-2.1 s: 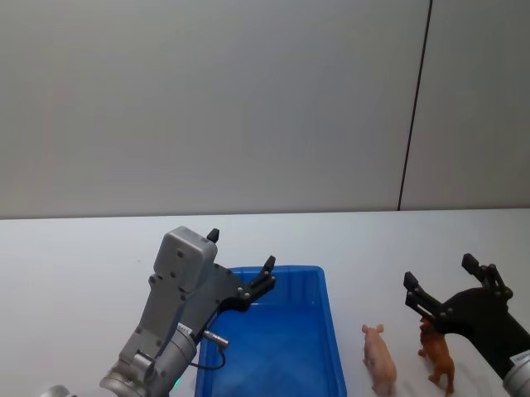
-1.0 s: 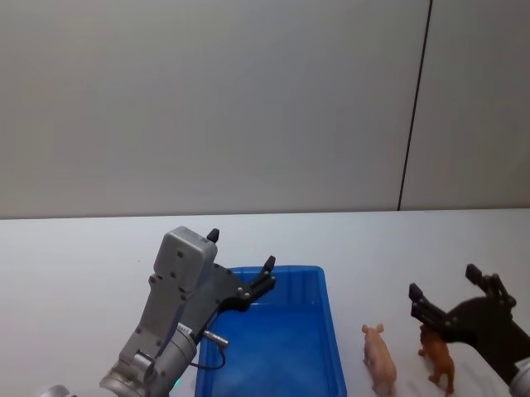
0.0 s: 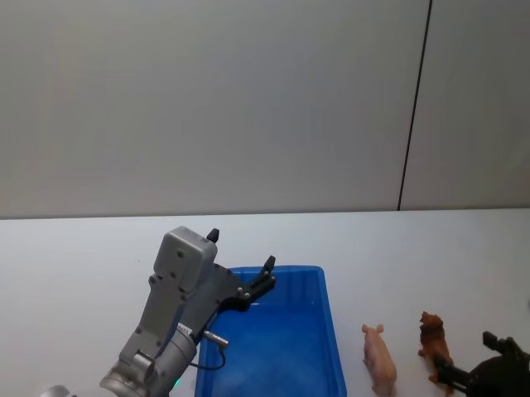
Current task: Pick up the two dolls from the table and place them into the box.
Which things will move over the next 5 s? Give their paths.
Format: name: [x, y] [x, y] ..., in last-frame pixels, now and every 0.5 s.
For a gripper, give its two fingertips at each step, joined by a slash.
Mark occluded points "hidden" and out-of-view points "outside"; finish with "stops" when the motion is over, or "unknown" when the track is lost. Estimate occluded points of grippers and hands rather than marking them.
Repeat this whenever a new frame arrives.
brown toy lion: [437, 352] [437, 350] [433, 342] [412, 307] [392, 272] [349, 266] [296, 313] [267, 363] stops
robot's right gripper: [436, 358]/[484, 338] [425, 370]/[464, 353] [428, 368]/[446, 361] [428, 338]/[440, 333] [398, 290]/[409, 284] [341, 286]/[351, 279] [300, 308]/[319, 293] [311, 309]/[347, 283] [358, 319]/[398, 295] [374, 353]/[415, 329] [367, 380]/[407, 357]

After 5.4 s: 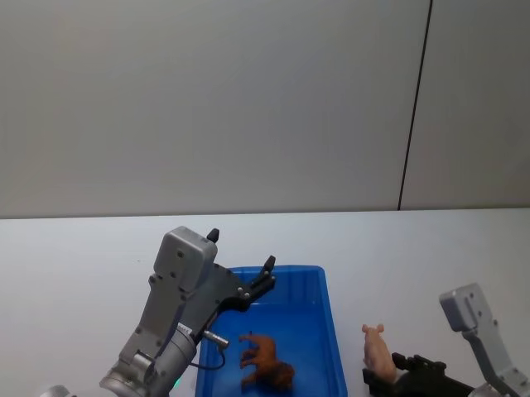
pink toy pig: [379, 360] [369, 323] [358, 287] [310, 296] [252, 318] [253, 322] stops
robot's left gripper: [215, 230]/[268, 257] [215, 230]/[268, 257] [215, 230]/[268, 257] [215, 230]/[268, 257] [215, 230]/[268, 257] [215, 230]/[268, 257] [211, 233]/[264, 259] [164, 259]/[220, 281] [129, 310]/[187, 327] [117, 352]/[174, 365] [112, 377]/[168, 390]
robot's right gripper: [366, 375]/[393, 360] [373, 352]/[389, 344] [359, 302]/[375, 293] [322, 287]/[338, 277] [295, 303]/[327, 281] [328, 306]/[366, 280] [359, 306]/[398, 281] [368, 307]/[407, 281] stops

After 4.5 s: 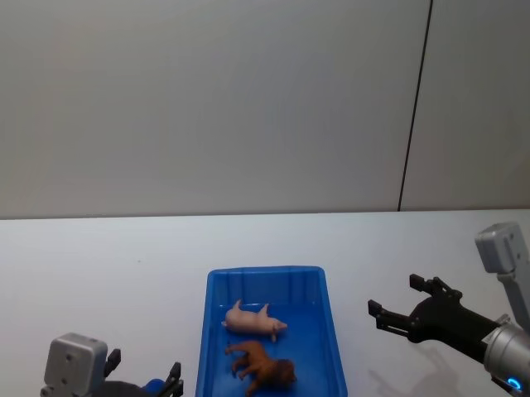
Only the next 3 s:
small blue toy: [152, 395] [152, 395] [152, 395] [150, 393] [141, 377] [149, 329] [190, 303]
robot's left gripper: [117, 352]/[174, 365] [112, 377]/[168, 390] [117, 385]/outside [131, 390]/outside [121, 372]/[147, 383] [134, 321]/[155, 330] [196, 292]/[211, 302]

